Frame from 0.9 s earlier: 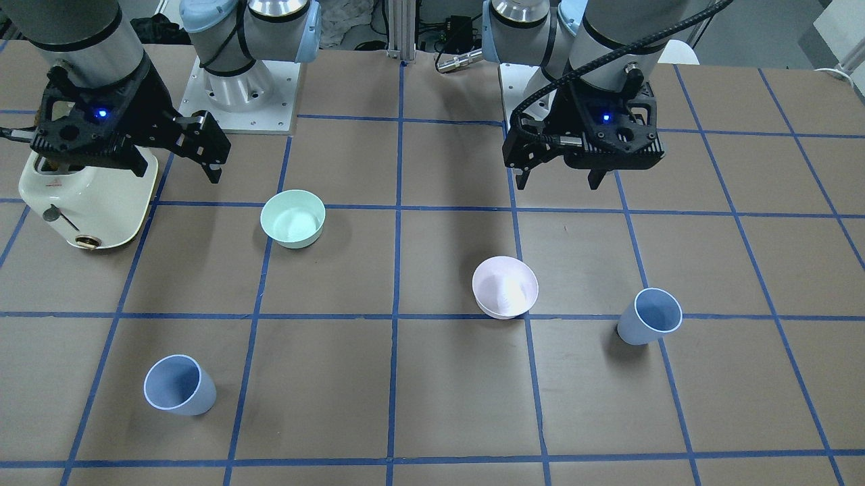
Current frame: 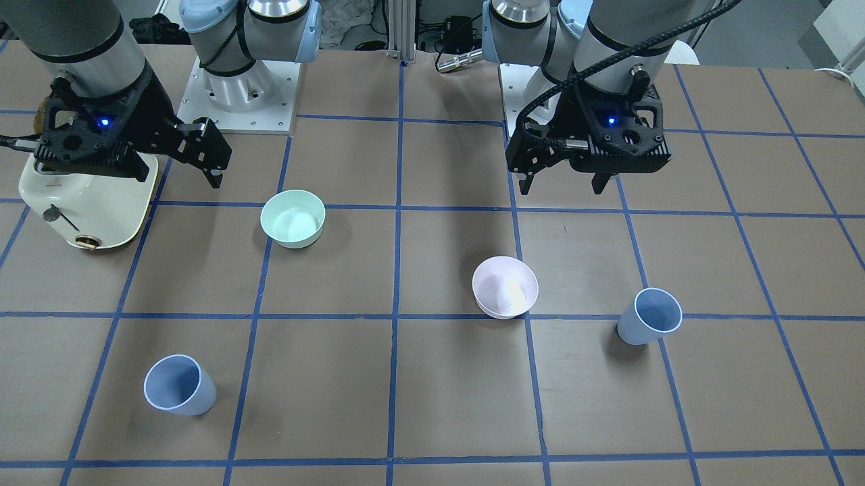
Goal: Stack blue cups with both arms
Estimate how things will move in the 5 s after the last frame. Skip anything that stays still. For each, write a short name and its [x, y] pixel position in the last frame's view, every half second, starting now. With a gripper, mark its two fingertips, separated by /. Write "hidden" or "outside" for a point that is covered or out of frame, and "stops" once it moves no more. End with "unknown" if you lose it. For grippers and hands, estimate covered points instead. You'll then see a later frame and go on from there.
blue cup: [650, 316] [650, 316] [650, 316] [643, 317] [596, 326] [513, 312] [417, 278] [408, 267] [398, 256] [392, 250] [392, 250]
blue cup: [180, 385] [180, 385] [180, 385] [180, 385] [180, 385] [180, 385] [181, 378] [184, 356] [187, 333] [227, 301] [315, 258]
robot's left gripper: [591, 191]/[525, 192] [620, 260]/[564, 266] [655, 304]/[603, 307] [636, 308]/[617, 309] [617, 332]/[614, 332] [485, 315]/[482, 316] [383, 263]/[381, 263] [380, 247]/[371, 250] [420, 230]/[374, 240] [516, 176]/[451, 176] [581, 169]/[517, 171]
robot's right gripper: [216, 184]/[149, 178] [212, 196]/[145, 190] [169, 276]/[102, 265] [158, 334]/[94, 324] [160, 358]/[100, 348] [165, 375]/[108, 365] [170, 381]/[122, 372] [158, 368]/[151, 367] [153, 350]/[148, 349] [196, 299]/[191, 299] [291, 255]/[286, 254]

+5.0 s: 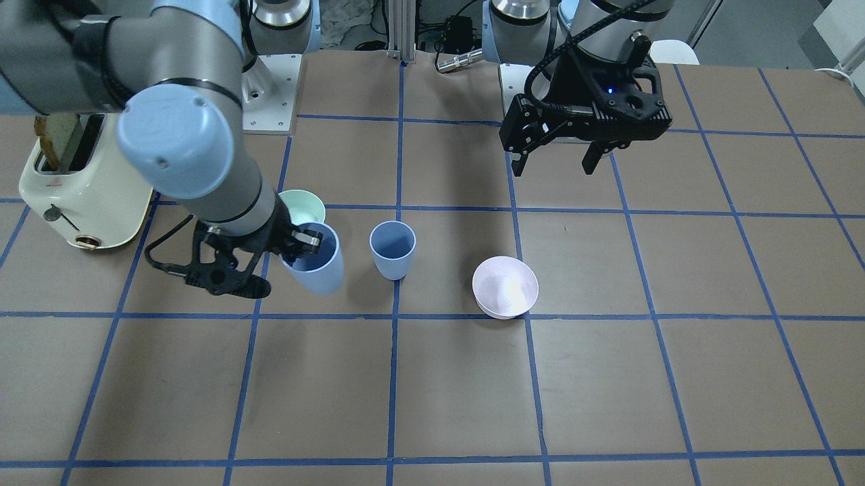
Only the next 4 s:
blue cup: [315, 258] [363, 232] [386, 220] [390, 217] [392, 220] [391, 226] [391, 232] stops
robot's left gripper: [581, 169]/[517, 171] [597, 170]/[532, 168] [599, 165]/[534, 164] stops
robot's right gripper: [291, 255]/[286, 254] [355, 222]/[350, 221] [362, 214]/[357, 213] [369, 210]/[364, 209] [369, 213]/[365, 212] [383, 222]/[351, 216] [347, 244]/[289, 231] [267, 245]/[202, 237] [208, 201]/[139, 197]

